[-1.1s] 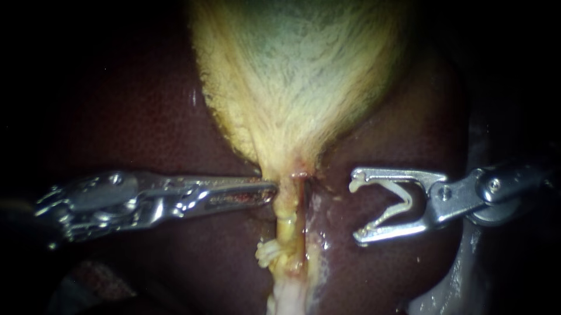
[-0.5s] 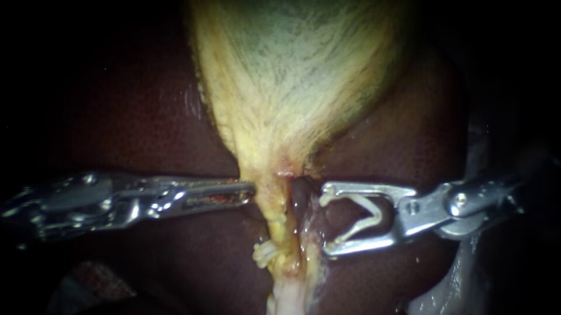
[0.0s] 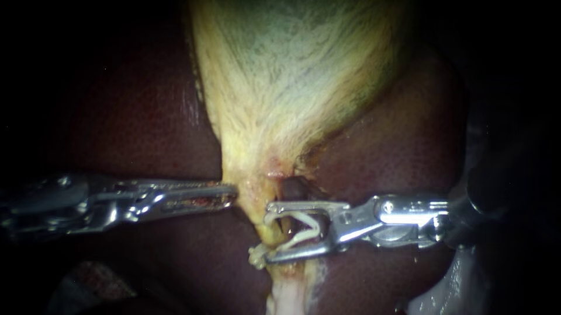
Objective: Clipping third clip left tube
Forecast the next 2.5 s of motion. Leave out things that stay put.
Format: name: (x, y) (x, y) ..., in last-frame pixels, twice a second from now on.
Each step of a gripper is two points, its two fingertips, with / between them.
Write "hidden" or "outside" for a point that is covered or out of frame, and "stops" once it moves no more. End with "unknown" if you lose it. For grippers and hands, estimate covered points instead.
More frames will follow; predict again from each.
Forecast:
white surgical clip: (292, 229) (286, 237) (267, 244) (259, 235) (261, 227) (266, 222)
left gripper: (238, 190)/(234, 202) (245, 192)/(241, 205) (251, 190)/(247, 204) (253, 189)/(249, 205) stops
right gripper: (266, 207)/(265, 259) (265, 215)/(263, 262) (244, 223)/(243, 274) (235, 215)/(232, 264) (238, 209)/(234, 248) (241, 214)/(239, 228)

